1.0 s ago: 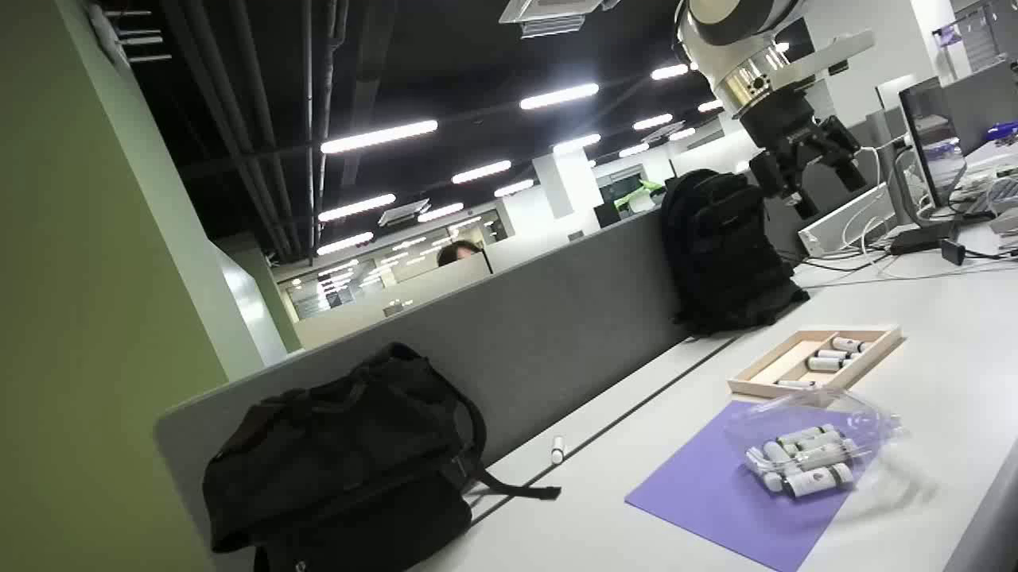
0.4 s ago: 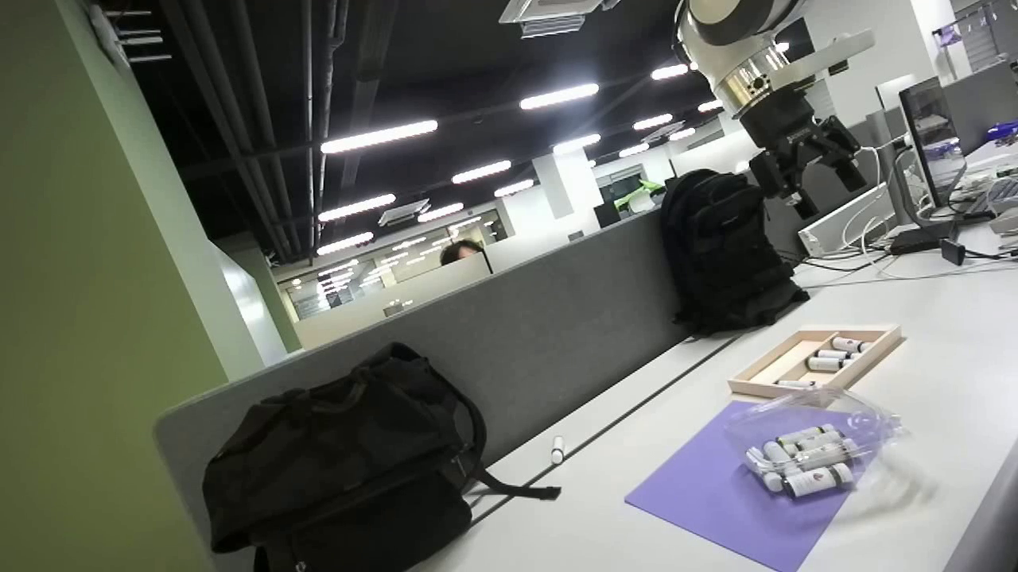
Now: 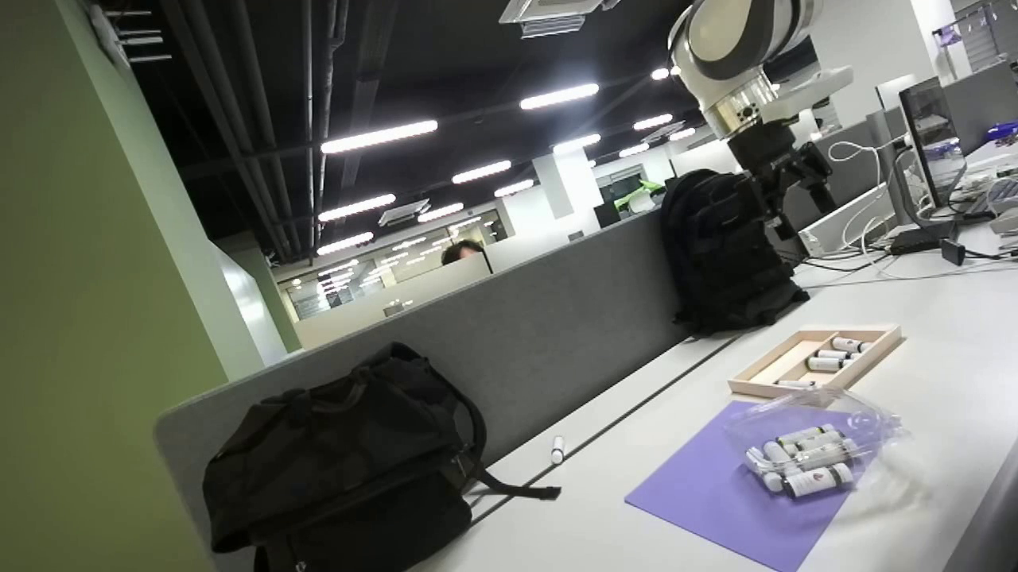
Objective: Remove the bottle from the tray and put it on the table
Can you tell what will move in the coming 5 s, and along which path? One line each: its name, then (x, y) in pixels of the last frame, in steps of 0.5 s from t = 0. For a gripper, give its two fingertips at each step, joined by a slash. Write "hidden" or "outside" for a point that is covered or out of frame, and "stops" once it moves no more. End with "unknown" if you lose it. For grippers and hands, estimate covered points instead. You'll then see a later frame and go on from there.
gripper: (825, 210)/(789, 236) (795, 218)/(766, 245) (795, 222)/(766, 248) (793, 224)/(765, 250) (759, 270)/(741, 284) (756, 305)/(748, 313) (764, 312)/(755, 320) (800, 348)/(787, 362) (799, 353)/(781, 368) (808, 357)/(788, 373) (820, 362)/(800, 379)

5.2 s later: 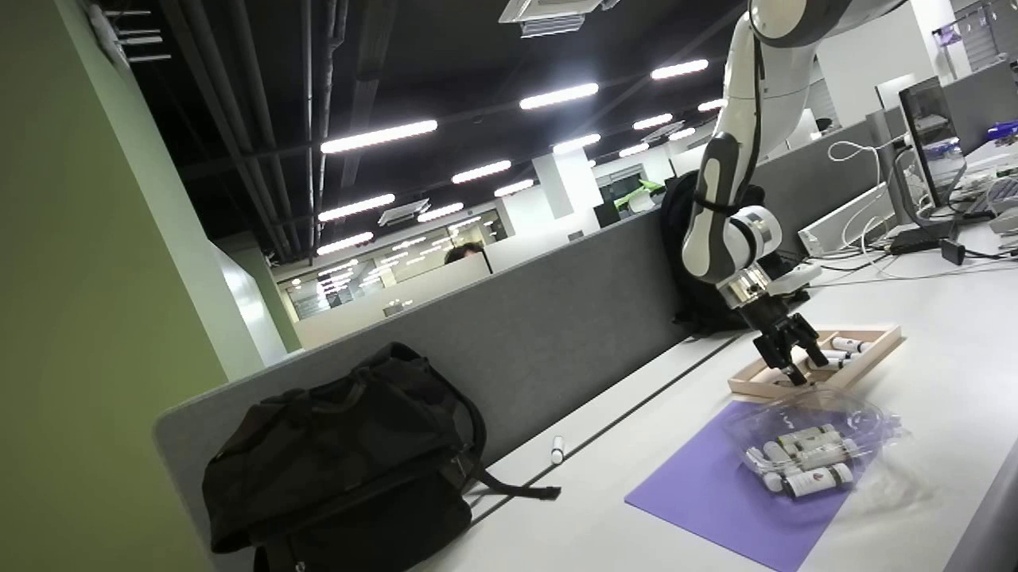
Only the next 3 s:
small white bottle: (794, 384) (795, 380) (796, 375) (788, 368) (753, 376) (744, 407) (746, 413)
gripper: (821, 364)/(802, 382) (816, 368)/(800, 386) (810, 378)/(802, 388) (792, 364)/(786, 370) (750, 371)/(744, 378) (750, 406)/(739, 416) unknown

